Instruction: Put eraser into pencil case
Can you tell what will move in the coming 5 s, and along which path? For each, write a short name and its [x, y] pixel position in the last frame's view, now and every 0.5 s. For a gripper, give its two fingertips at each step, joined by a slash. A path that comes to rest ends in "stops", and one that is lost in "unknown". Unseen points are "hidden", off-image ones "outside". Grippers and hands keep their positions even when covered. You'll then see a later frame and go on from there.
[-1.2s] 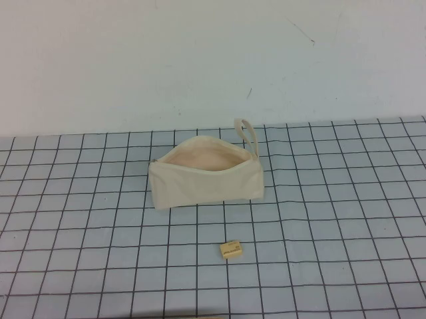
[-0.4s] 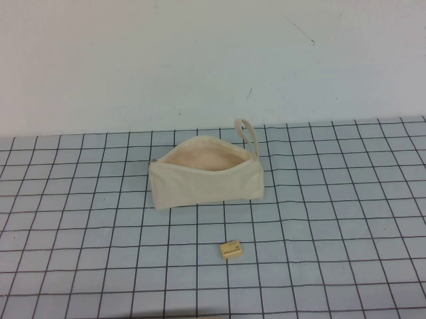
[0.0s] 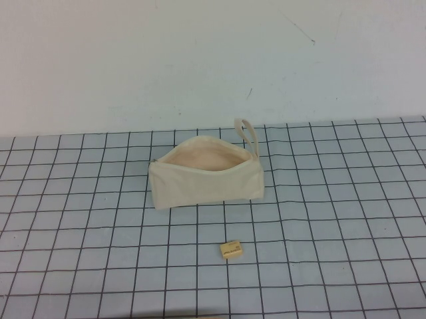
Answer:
small yellow eraser: [231, 250] [231, 250] [231, 250] [231, 250] [231, 250] [231, 250] [230, 252] [228, 257] [214, 224] [182, 149] hidden
robot's right gripper: outside outside outside outside [399, 242]/[400, 237] [252, 257]/[252, 226] [236, 268]/[235, 239] [235, 265]/[235, 250] [232, 257]/[232, 246] [182, 139]/[190, 123] [240, 126]/[244, 119]

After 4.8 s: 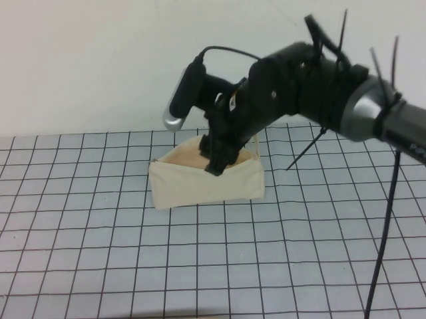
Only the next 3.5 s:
robot's right gripper: [208, 153]/[217, 130] [319, 53]/[319, 53] outside outside outside outside outside outside

